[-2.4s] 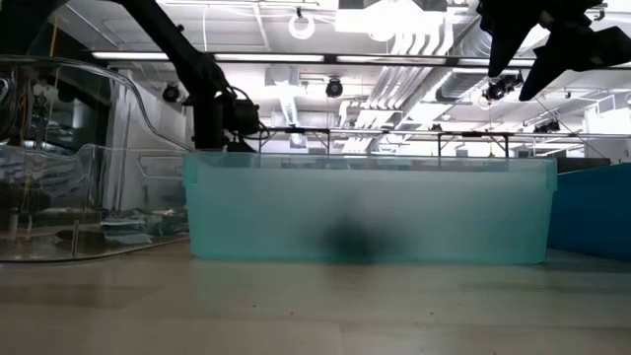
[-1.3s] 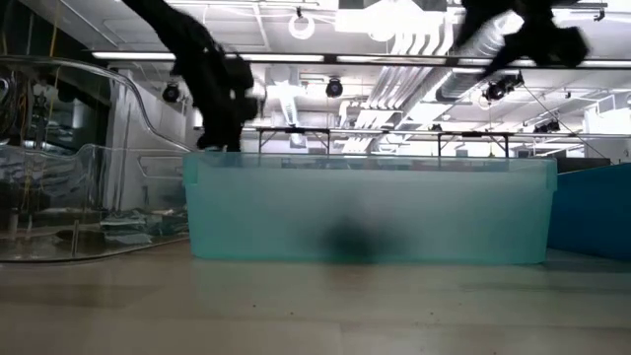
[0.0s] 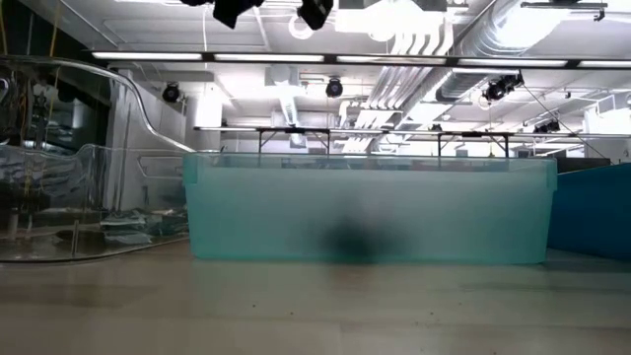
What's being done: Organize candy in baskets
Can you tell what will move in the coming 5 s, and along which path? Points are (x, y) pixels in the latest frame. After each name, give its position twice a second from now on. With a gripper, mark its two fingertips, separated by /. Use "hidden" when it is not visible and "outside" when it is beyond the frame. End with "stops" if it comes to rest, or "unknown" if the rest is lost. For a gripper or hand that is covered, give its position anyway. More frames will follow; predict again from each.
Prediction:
robot's left gripper: outside outside outside (303, 46)/(296, 17) (311, 59)/(306, 29) (302, 39)/(299, 14) (272, 9)/outside (254, 21)/(253, 0) (258, 33)/(257, 14) (255, 53)/(260, 36) (251, 67)/(256, 52)
robot's right gripper: outside outside outside (539, 80)/(539, 80) outside outside outside (509, 13)/(525, 51) (472, 125)/(503, 127) (482, 191)/(511, 190) (491, 214)/(520, 211)

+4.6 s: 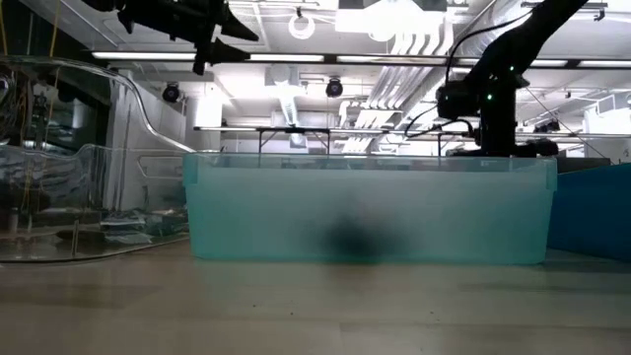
teal and white wrapped candy: hidden hidden hidden hidden hidden (377, 50) hidden (471, 20) hidden hidden hidden
robot's left gripper: (251, 57)/(258, 41) (252, 71)/(257, 56) (250, 78)/(254, 64) (244, 69)/(248, 55) (251, 60)/(253, 45) (301, 1)/outside outside outside (282, 3)/outside stops
robot's right gripper: (484, 195)/(513, 192) (493, 215)/(520, 212) (501, 212)/(513, 212) (503, 206)/(503, 206) (422, 113)/(422, 113) (375, 17)/(375, 17) outside (491, 12)/(491, 12) outside outside outside

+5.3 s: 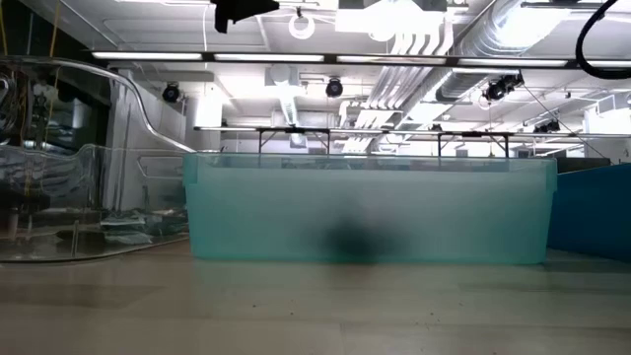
green wrapped candy: hidden hidden hidden hidden hidden hidden hidden hidden (457, 140) (509, 108) (586, 60)
robot's left gripper: (280, 6)/outside (255, 37)/(263, 16) (254, 60)/(262, 41) (253, 63)/(261, 45) (250, 66)/(259, 49) stops
robot's right gripper: outside (559, 2)/(557, 58) (463, 136)/(488, 136) (467, 203)/(492, 203) (481, 211)/(494, 210) (478, 213)/(489, 213) (472, 214)/(494, 214) (484, 215)/(486, 215) (468, 155)/(468, 155) (419, 98)/(419, 98) (563, 57)/(563, 57)

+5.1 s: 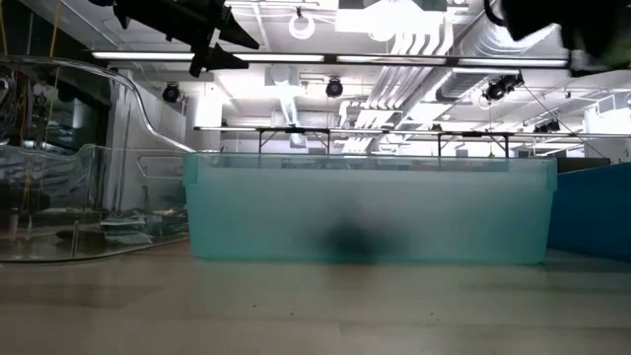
robot's right gripper: (594, 64)/(594, 64) (626, 122)/(626, 122) (592, 211)/(592, 211) (584, 213)/(592, 214) (522, 125)/(553, 141) (452, 115)/(474, 118) (492, 182)/(514, 177) (493, 185)/(515, 184) (530, 143)/(557, 137) (627, 121)/outside (608, 112)/outside

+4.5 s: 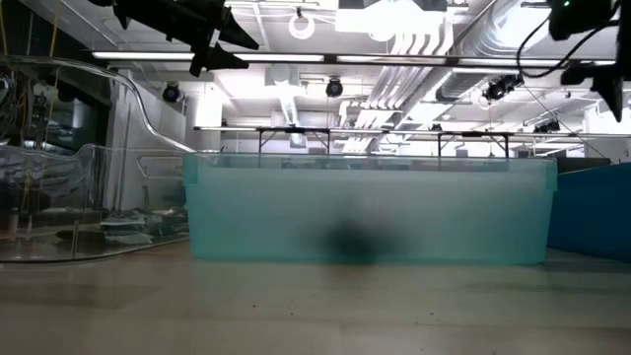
robot's left gripper: (249, 66)/(258, 49) (249, 67)/(258, 49) (249, 67)/(258, 50) (246, 69)/(257, 53) (245, 70)/(256, 53) (245, 70)/(256, 53) (243, 71)/(254, 55) (233, 78)/(245, 64) (232, 80)/(244, 65) (231, 81)/(244, 67) (229, 85)/(242, 71)
robot's right gripper: (627, 121)/outside (608, 112)/outside outside (590, 168)/(609, 173) (552, 192)/(567, 199) (561, 180)/(576, 187) (590, 204)/(612, 211) (549, 198)/(563, 209) (552, 210)/(567, 220) (555, 220)/(567, 228) (566, 223)/(566, 223)

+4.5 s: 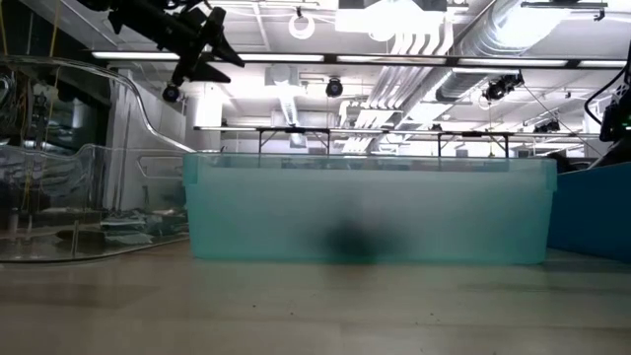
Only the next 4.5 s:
robot's left gripper: (231, 81)/(244, 67) (229, 85)/(242, 71) (229, 84)/(242, 70) (230, 82)/(243, 68) (232, 80)/(244, 66) (238, 77)/(249, 61) (247, 68)/(256, 48) stops
robot's right gripper: (555, 220)/(567, 228) (566, 223)/(566, 223) (575, 155)/(575, 155) outside outside outside outside outside outside outside

